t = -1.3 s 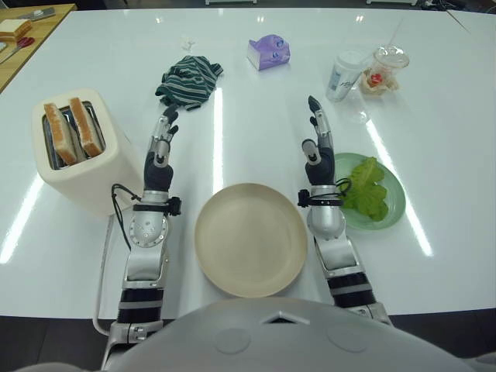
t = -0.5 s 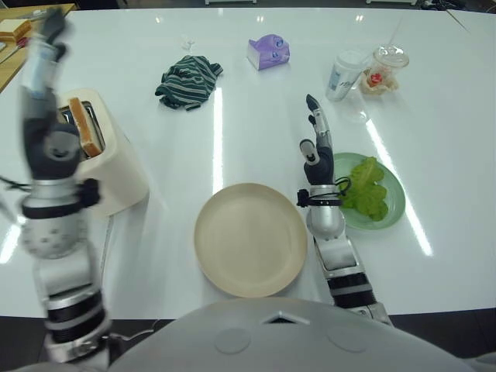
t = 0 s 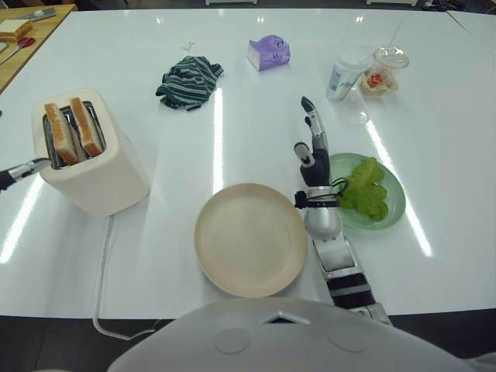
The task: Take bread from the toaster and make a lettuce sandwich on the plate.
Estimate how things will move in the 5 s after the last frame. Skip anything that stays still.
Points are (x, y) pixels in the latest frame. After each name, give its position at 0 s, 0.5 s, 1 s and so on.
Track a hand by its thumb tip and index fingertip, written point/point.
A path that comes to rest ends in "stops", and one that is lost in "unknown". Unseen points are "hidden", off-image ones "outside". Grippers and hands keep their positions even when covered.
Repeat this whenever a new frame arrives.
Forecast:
slice of white bread: (68, 142) (66, 141) (64, 140) (61, 139) (64, 137) (66, 133) (51, 113) (33, 86) (152, 122) (246, 190) (251, 238)
left robot hand: (50, 161)/(2, 112) (60, 159)/(12, 116) (69, 157)/(23, 120) (76, 156)/(30, 122) (80, 152)/(43, 122) (76, 144)/(52, 123) (50, 115)/(30, 101) (20, 85)/(8, 77) (137, 111)/(126, 98) (241, 174)/(233, 156) (259, 219)/(262, 198)
right robot hand: (299, 146)/(303, 98) (297, 147)/(301, 100) (295, 148)/(299, 102) (293, 149)/(297, 104) (292, 150)/(296, 106) (291, 150)/(294, 108) (290, 152)/(293, 109) (290, 153)/(293, 110) (341, 134)/(350, 79) (384, 116)/(400, 50) (385, 114)/(403, 47)

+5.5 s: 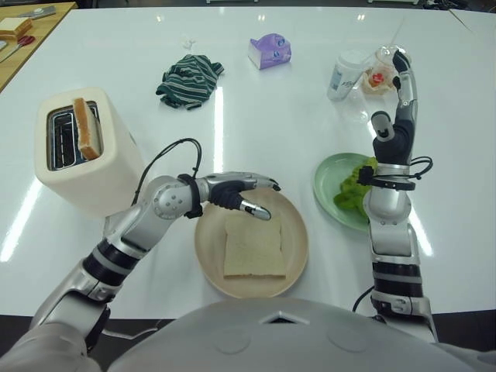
green lettuce leaf: (363, 190) (363, 190) (363, 190) (360, 179) (358, 168) (314, 188) (243, 229) (251, 245) stops
left robot hand: (270, 216)/(280, 189) (206, 103)/(225, 33) (184, 112)/(195, 56) (185, 114)/(195, 61) (186, 116)/(196, 65) (184, 115)/(193, 66) (181, 113)/(188, 63) (181, 113)/(188, 63) (179, 112)/(190, 51) (107, 130)/(84, 82) (97, 149)/(62, 109)
right robot hand: (380, 115)/(397, 51) (387, 173)/(407, 116) (361, 211)/(356, 164) (365, 196)/(360, 162) (369, 182)/(365, 160) (329, 198)/(324, 183) (261, 236)/(253, 222) (268, 253)/(259, 243) (280, 291)/(237, 230) (281, 269)/(245, 206) (280, 259)/(248, 196)

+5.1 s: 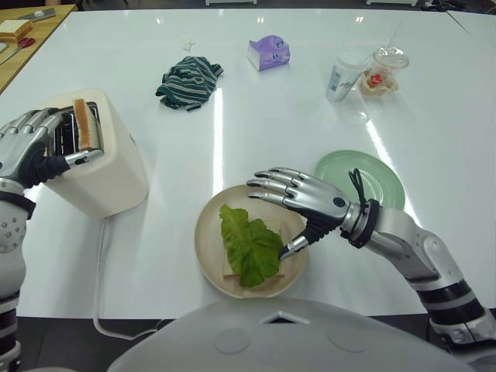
slice of white bread: (92, 137) (92, 137) (85, 128) (69, 111) (54, 109) (104, 115) (170, 121) (204, 163) (230, 213) (245, 243) (247, 243)
left robot hand: (103, 153)/(68, 114) (108, 155)/(72, 120) (91, 142)/(69, 120) (61, 107)/(42, 93) (37, 82)/(19, 73) (88, 80)/(74, 70) (157, 84)/(148, 70) (200, 127)/(194, 113) (237, 180)/(233, 167) (255, 193)/(253, 181) (243, 145)/(243, 133)
right robot hand: (280, 258)/(248, 195) (279, 257)/(248, 195) (278, 257)/(247, 195) (278, 256)/(247, 194) (277, 254)/(247, 192) (291, 234)/(267, 172) (309, 209)/(292, 148) (323, 195)/(312, 131) (337, 184)/(331, 115) (342, 180)/(336, 110) (332, 188)/(322, 122)

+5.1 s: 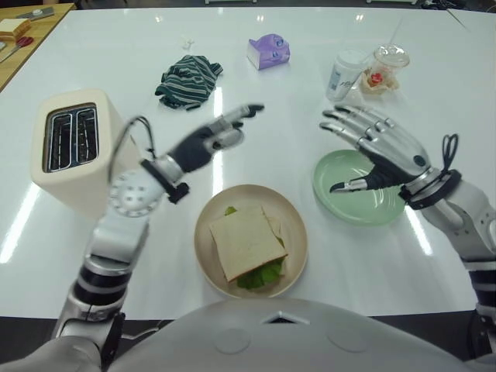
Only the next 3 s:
slice of white bread: (253, 246) (253, 246) (253, 246) (254, 246) (252, 213) (259, 165) (257, 133)
slice of white bread: (247, 243) (247, 243) (247, 243) (248, 241) (246, 209) (254, 161) (252, 129)
green lettuce leaf: (254, 250) (254, 250) (254, 250) (255, 249) (253, 217) (260, 169) (258, 137)
beige plate: (251, 240) (251, 240) (251, 240) (251, 240) (249, 209) (256, 163) (253, 132)
green plate: (360, 188) (360, 188) (360, 188) (360, 188) (360, 188) (360, 188) (367, 172)
left robot hand: (241, 136)/(241, 123) (149, 262)/(162, 254) (154, 330)/(166, 312) (189, 290)/(198, 285) (208, 262)/(215, 256) (216, 200)/(219, 193) (235, 134)/(228, 114)
right robot hand: (330, 190)/(319, 125) (319, 246)/(301, 207) (347, 263)/(343, 258) (324, 301)/(319, 298) (295, 271)/(291, 267) (287, 215)/(287, 208) (280, 160)/(280, 150)

